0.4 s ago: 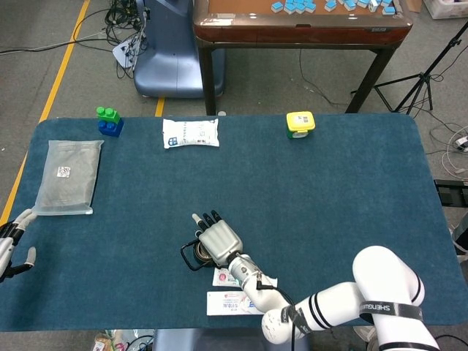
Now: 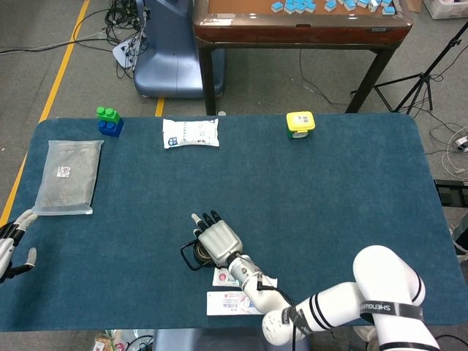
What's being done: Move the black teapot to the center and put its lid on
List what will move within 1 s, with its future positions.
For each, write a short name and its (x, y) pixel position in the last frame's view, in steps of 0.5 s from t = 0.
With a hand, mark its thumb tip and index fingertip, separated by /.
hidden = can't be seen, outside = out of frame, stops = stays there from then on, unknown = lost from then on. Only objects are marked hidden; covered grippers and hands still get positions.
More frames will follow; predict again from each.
left robot hand: (34, 249)/(37, 214) (34, 248)/(38, 214) (44, 244)/(49, 210)
right robot hand: (195, 231)/(192, 214) (192, 224)/(192, 212) (231, 216)/(230, 197)

